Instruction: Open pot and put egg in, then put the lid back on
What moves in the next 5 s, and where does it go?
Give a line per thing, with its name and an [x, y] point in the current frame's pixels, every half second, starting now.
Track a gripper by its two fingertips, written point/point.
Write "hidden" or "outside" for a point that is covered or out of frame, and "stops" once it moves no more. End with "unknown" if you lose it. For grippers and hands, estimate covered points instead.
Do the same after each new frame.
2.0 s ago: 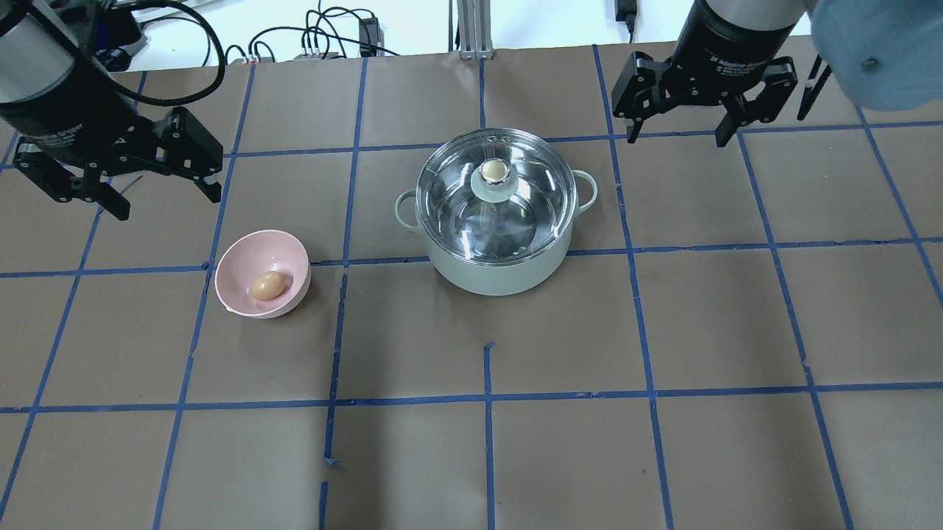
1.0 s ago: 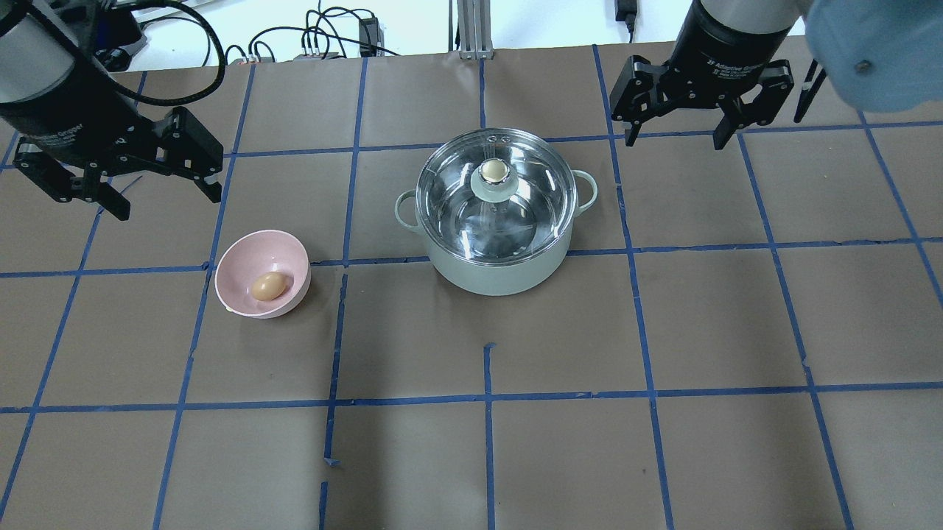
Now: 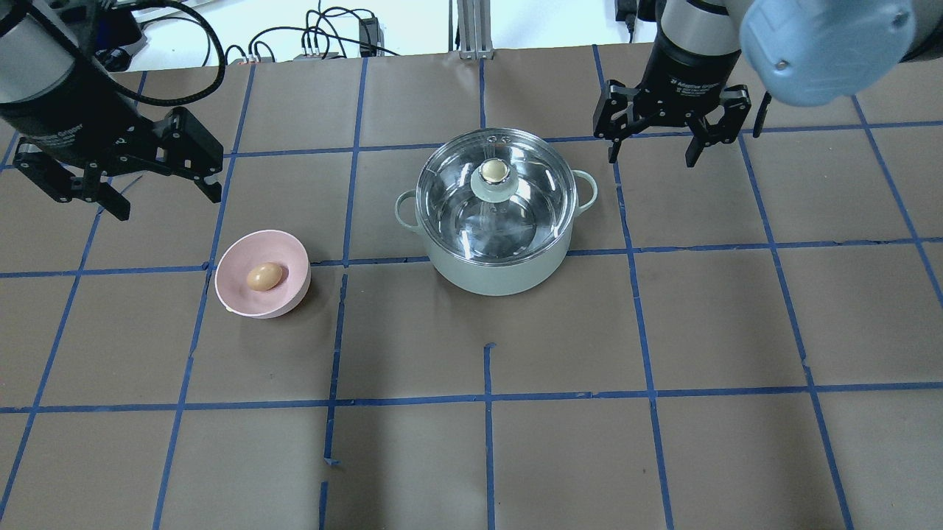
glass pot lid: [495, 196] [495, 196] [495, 196] [495, 196] [495, 196] [496, 196] [498, 196] [498, 192] [519, 162] [559, 162] [663, 183]
robot's left gripper: [132, 213]/[215, 195] [131, 213]/[215, 196] [131, 212]/[215, 195] [131, 212]/[215, 195] [131, 212]/[215, 195] [131, 212]/[215, 195] [130, 212]/[214, 196] [132, 206]/[214, 190] [148, 210]/[223, 199] [151, 221]/[220, 211] [180, 230]/[243, 226]
robot's right gripper: [608, 151]/[677, 156] [532, 135]/[596, 145] [466, 162]/[526, 171] [474, 171]/[533, 176] [473, 168]/[531, 173] [475, 171]/[528, 176] [480, 174]/[523, 177] [485, 173]/[517, 175] [492, 125]/[530, 129] [546, 129]/[589, 133] [644, 154]/[691, 156]

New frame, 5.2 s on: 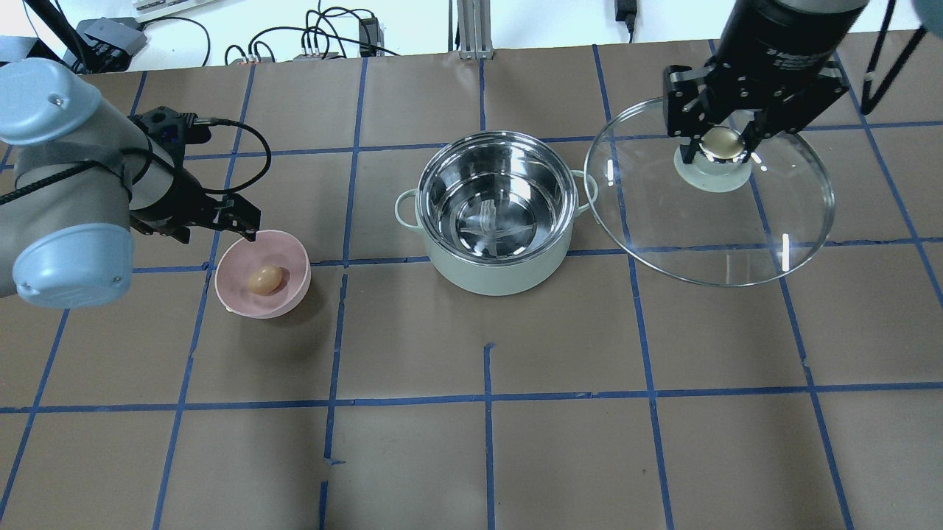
glass pot lid: [709, 191] [732, 188] stops
robot's left gripper: [190, 236]/[251, 233] [206, 247]/[264, 250] [217, 251]/[272, 257] [226, 245]/[278, 254] [228, 244]/[278, 259] [240, 262]/[285, 283] [245, 267]/[289, 289] [244, 267]/[287, 289] [242, 266]/[285, 288] [247, 267]/[287, 293] [254, 270]/[289, 299]
robot's right gripper: [686, 156]/[735, 155] [718, 156]/[767, 152] stops

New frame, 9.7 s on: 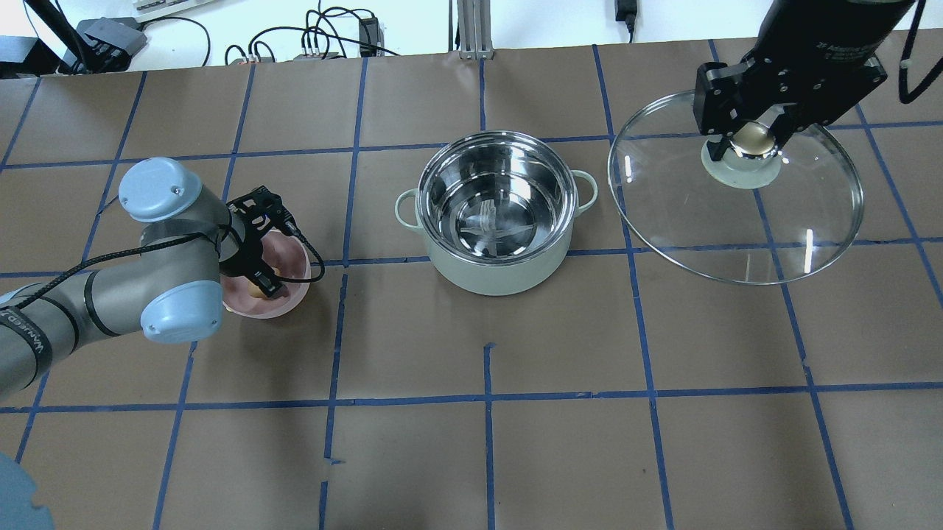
brown egg: [259, 287] [252, 273] [257, 252] [302, 212] [363, 187] [419, 176] [447, 189] [455, 203] [455, 210] [455, 213] [453, 218]
robot's left gripper: [266, 272]/[282, 289] [256, 260]/[273, 277] [253, 242]/[272, 258] [299, 198]/[323, 211] [364, 162]/[392, 168] [419, 165]/[447, 167] [444, 183]/[471, 186] [444, 195]/[472, 199] [444, 199]/[471, 203] [438, 190]/[475, 196] [401, 167]/[450, 178]

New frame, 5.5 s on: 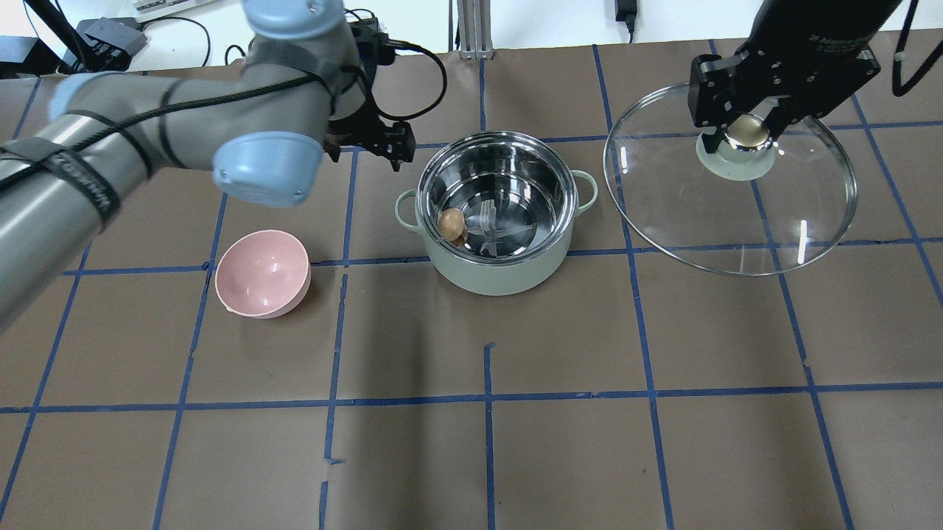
glass pot lid: [731, 178] [617, 131] [545, 138] [526, 151] [527, 159] [537, 168] [523, 173] [510, 177] [499, 186] stops
robot's left gripper: [305, 154]/[363, 161] [209, 169]/[280, 176] [158, 180]/[236, 181] [155, 178]/[235, 173] stops
robot's right gripper: [696, 126]/[745, 125] [597, 86]/[638, 87] [527, 110]/[564, 111] [512, 130]/[547, 128] [516, 140]/[551, 138] [524, 147]/[558, 145] [516, 144]/[550, 145] [498, 150]/[531, 152] [486, 159]/[518, 162] [482, 163]/[514, 166] [484, 170]/[516, 173]

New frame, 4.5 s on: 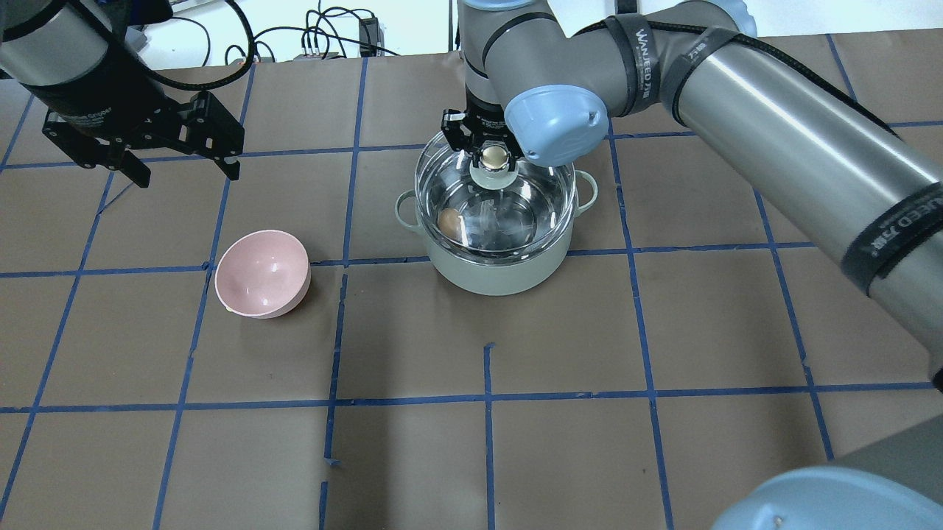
robot's right gripper: [482, 162]/[514, 165] [484, 170]/[515, 172] [484, 171]/[516, 174] [483, 171]/[514, 173] [485, 172]/[517, 174] [485, 175]/[517, 177] [484, 176]/[515, 178] [481, 179]/[513, 181] [477, 174]/[526, 177] [505, 133]/[575, 137] [602, 125]/[685, 126]

